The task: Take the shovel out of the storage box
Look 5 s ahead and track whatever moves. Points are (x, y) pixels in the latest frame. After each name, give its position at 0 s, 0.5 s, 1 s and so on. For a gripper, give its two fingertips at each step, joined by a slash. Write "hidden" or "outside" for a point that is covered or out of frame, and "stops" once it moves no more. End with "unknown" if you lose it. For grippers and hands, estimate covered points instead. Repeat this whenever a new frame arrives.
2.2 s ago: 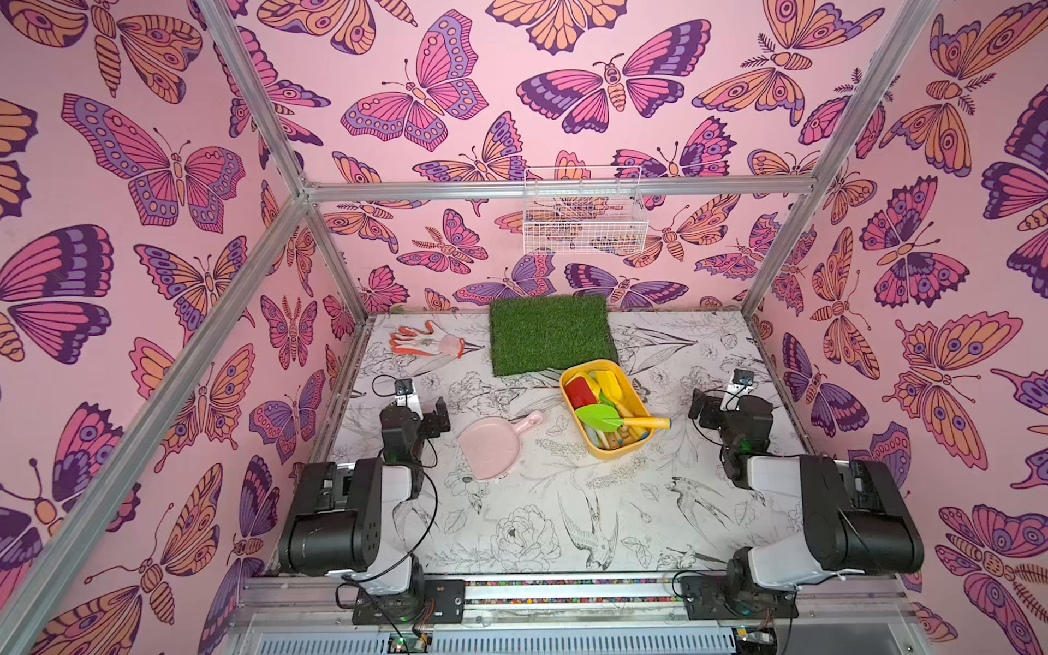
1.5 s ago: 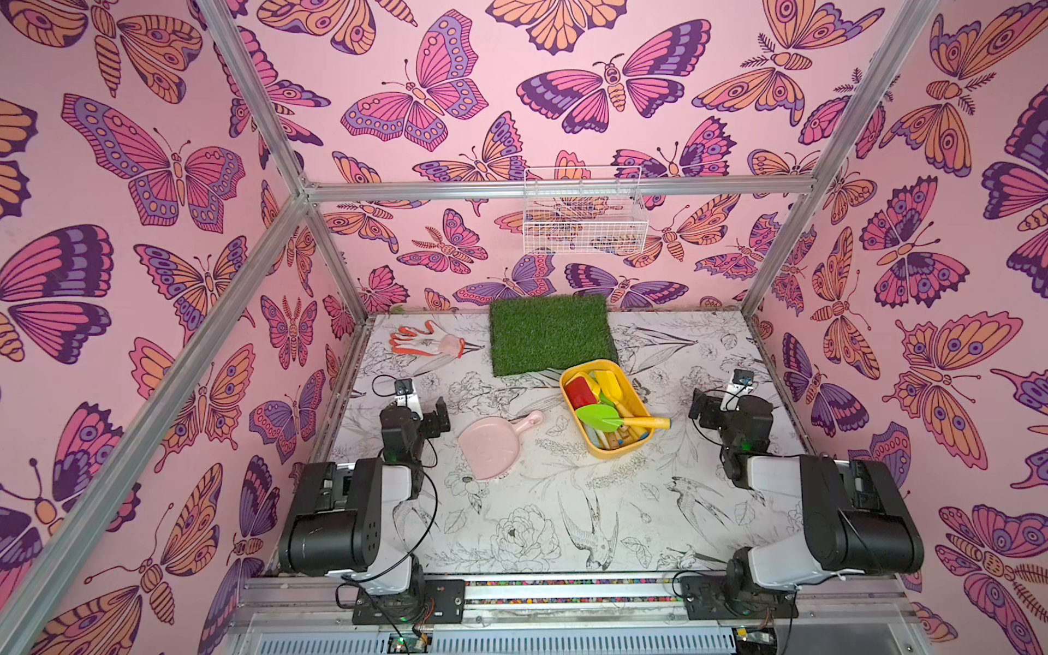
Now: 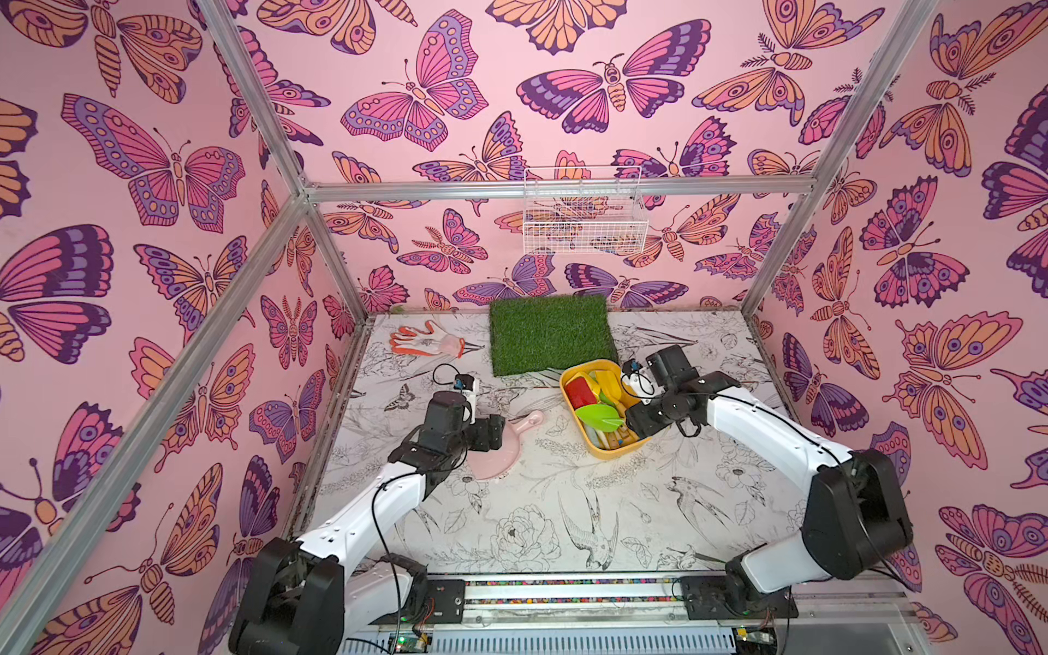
green shovel with yellow handle: (617, 419) (619, 420) (621, 421) (638, 404) (680, 378) (667, 380) stops
robot's left gripper: (470, 419)/(503, 421) (471, 418)/(505, 421) (471, 419)/(505, 422) (473, 417)/(507, 420) (504, 417)/(536, 426) (520, 423)/(551, 434) (523, 423)/(554, 430) stops
robot's right gripper: (627, 425)/(649, 412) (626, 426)/(640, 414) (627, 429)/(634, 421) (633, 418)/(639, 413) (675, 390)/(682, 390) (660, 387)/(666, 388) (650, 386)/(671, 390) (616, 367)/(638, 367) (608, 403)/(620, 401) (601, 416)/(615, 412) (600, 415)/(610, 412)

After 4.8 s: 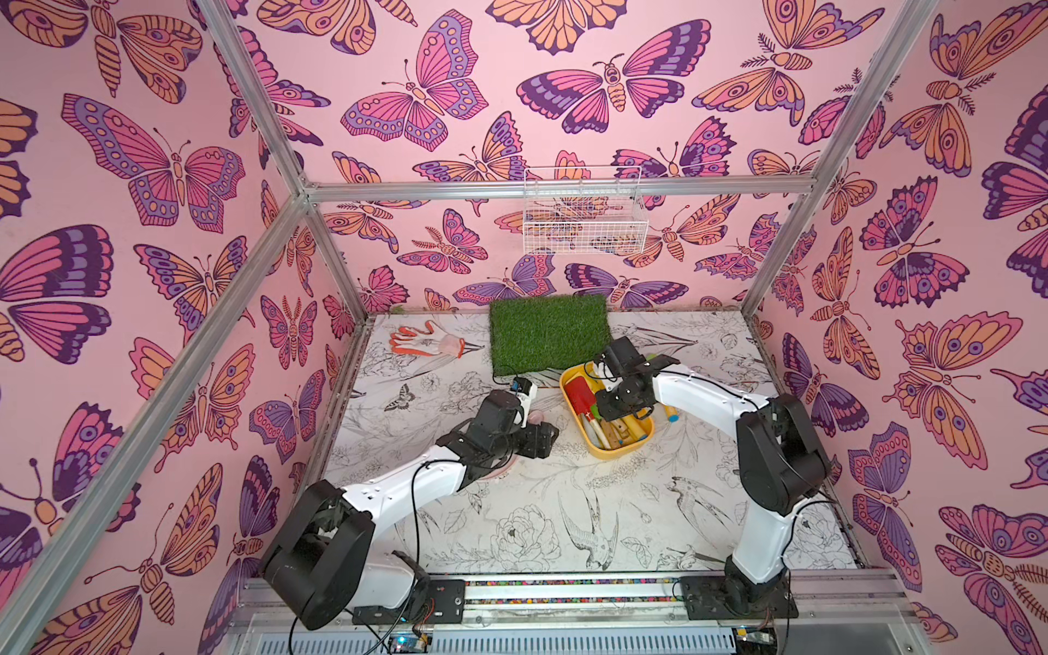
yellow shovel with wooden handle: (617, 400) (616, 401) (604, 388) (597, 392) (589, 396) (581, 400) (573, 402) (568, 399) stops
robot's left gripper: (528, 426)/(558, 432) (529, 426)/(558, 433) (529, 425)/(559, 432) (532, 423)/(561, 431) (542, 409)/(567, 410) (555, 395)/(575, 391) (561, 391)/(573, 388) (566, 379)/(568, 378) stops
robot's right gripper: (600, 413)/(613, 408) (601, 414)/(609, 411) (605, 405)/(613, 402) (604, 403)/(612, 400) (592, 421)/(599, 419) (587, 431)/(593, 428) (580, 432)/(586, 429) (576, 434)/(592, 426) (567, 426)/(585, 421) (561, 421)/(578, 418) (562, 429)/(571, 428)

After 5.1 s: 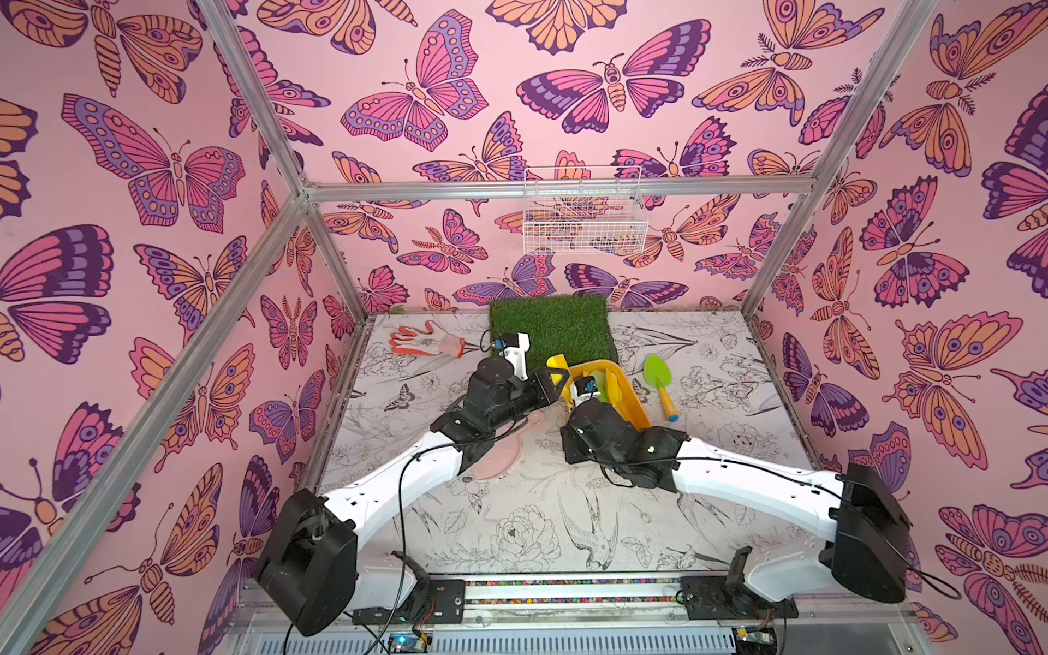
yellow shovel with wooden handle: (565, 393) (586, 393) (583, 389) (575, 391) (572, 389) (572, 388) (565, 386) (555, 387) stops
robot's left gripper: (562, 375)/(568, 372) (544, 371)/(564, 364) (549, 370)/(562, 372) (555, 364)/(560, 367) (558, 363)/(562, 366) (561, 364)/(561, 364) (549, 362)/(550, 362) (533, 366)/(534, 366) stops
robot's right gripper: (562, 430)/(571, 429) (581, 430)/(589, 429) (580, 436)/(582, 434) (578, 438)/(578, 437) (575, 438)/(575, 437) (573, 436)/(574, 435) (581, 429)/(590, 426) (571, 422)/(590, 415) (556, 420)/(575, 413) (557, 427)/(571, 422) (558, 433)/(568, 430)

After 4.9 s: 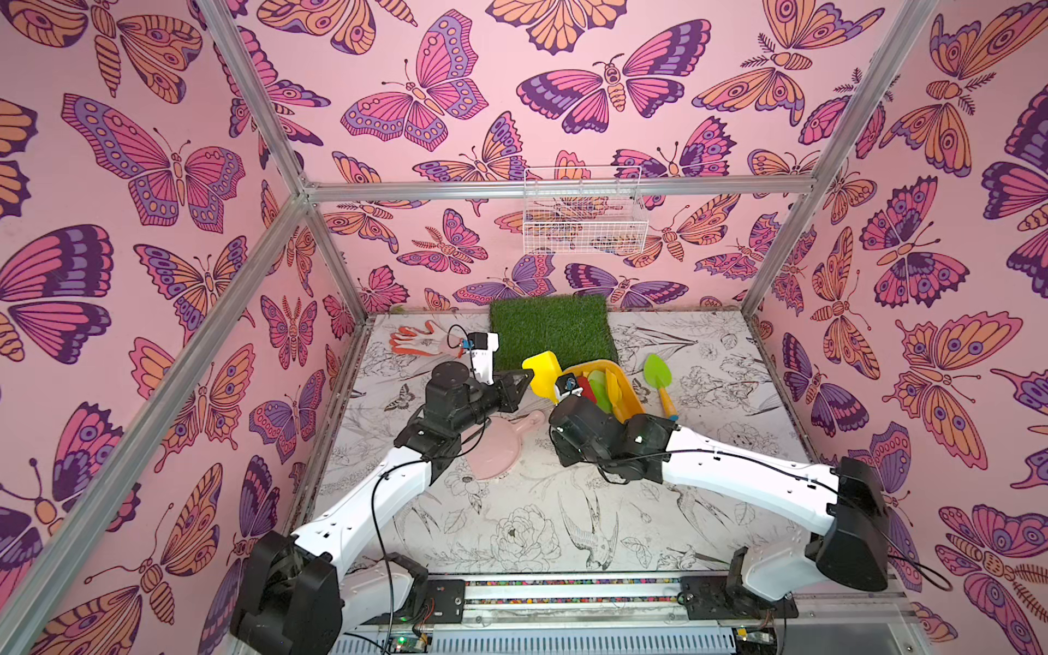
yellow shovel with wooden handle: (552, 390) (571, 384) (601, 378) (645, 373) (681, 369) stops
robot's left gripper: (531, 372)/(532, 372) (524, 372)/(537, 372) (519, 381)/(540, 383) (526, 394)/(549, 400) (527, 398)/(550, 403) (528, 399)/(550, 403) (530, 401)/(553, 407) (531, 406)/(553, 411) (533, 412)/(555, 418) (535, 418)/(556, 425) (534, 420)/(556, 427)
robot's right gripper: (558, 432)/(570, 428) (559, 434)/(569, 430) (618, 405)/(627, 405) (679, 407)/(688, 409) (677, 400)/(685, 402) (673, 399)/(690, 403) (668, 386)/(688, 389) (619, 400)/(635, 399) (610, 406)/(624, 406) (610, 415)/(624, 414) (610, 418)/(617, 417)

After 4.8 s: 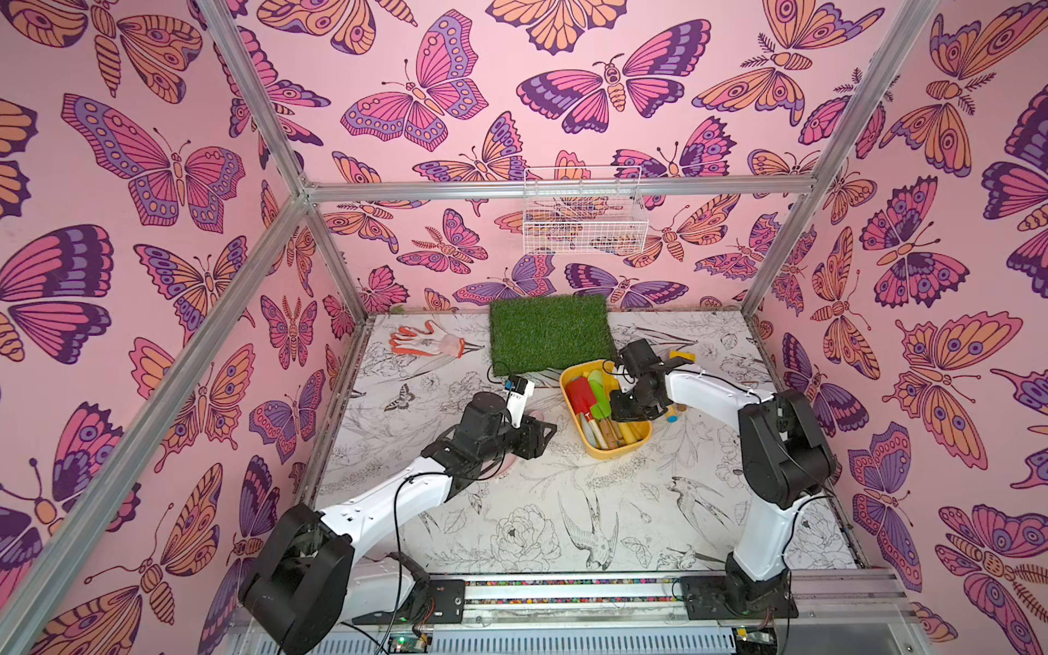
yellow shovel with blue-tipped handle: (622, 404) (624, 403) (649, 391) (678, 382) (711, 381) stops
robot's right gripper: (612, 417)/(622, 417) (611, 416)/(618, 416) (621, 404)/(628, 403) (677, 398)/(686, 399) (708, 394)/(717, 396) (701, 394)/(709, 395) (695, 393)/(709, 394) (701, 391)/(719, 395) (642, 399)/(660, 400) (604, 412)/(620, 411) (584, 410)/(597, 410)

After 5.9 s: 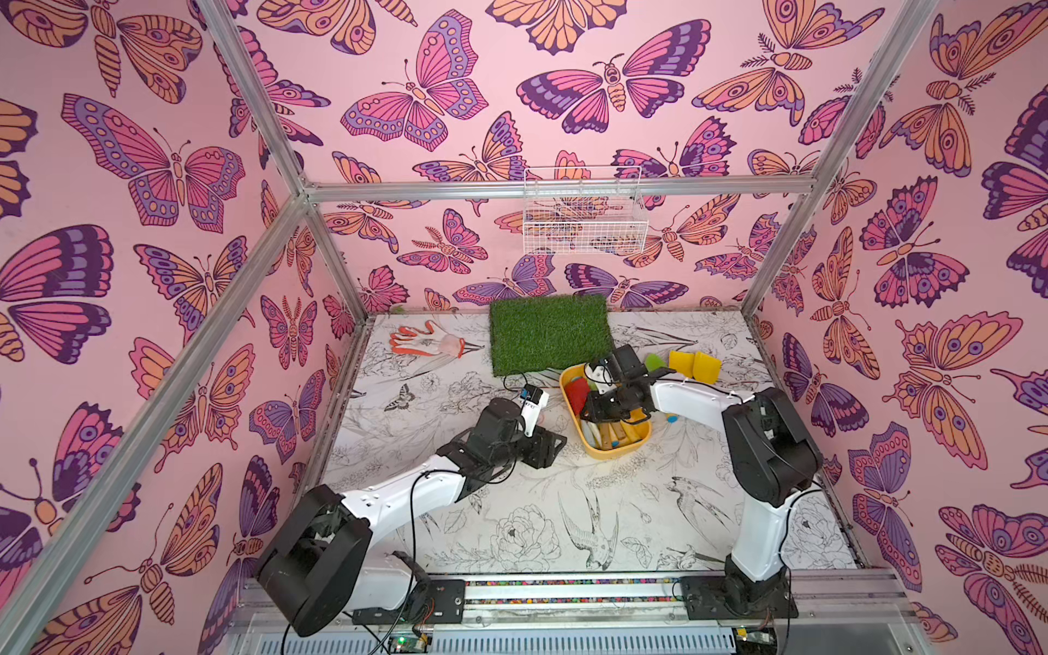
red shovel with wooden handle: (586, 406) (596, 396) (603, 388) (603, 383) (603, 378) (603, 374) (604, 371) (606, 369) (608, 367) stops
robot's left gripper: (544, 431)/(566, 440) (544, 431)/(566, 440) (558, 426)/(579, 434) (586, 414)/(603, 421) (595, 417)/(608, 421) (596, 415)/(602, 417) (580, 400)/(586, 401) (594, 404)/(598, 404) (600, 404)/(604, 405) stops
robot's right gripper: (580, 416)/(588, 416) (585, 405)/(591, 405) (596, 388)/(602, 388) (599, 387)/(606, 388) (594, 385)/(600, 387) (589, 383)/(605, 387) (602, 401)/(616, 402) (597, 400)/(603, 399) (596, 395)/(599, 393) (603, 380)/(604, 379) (602, 378)/(603, 377)

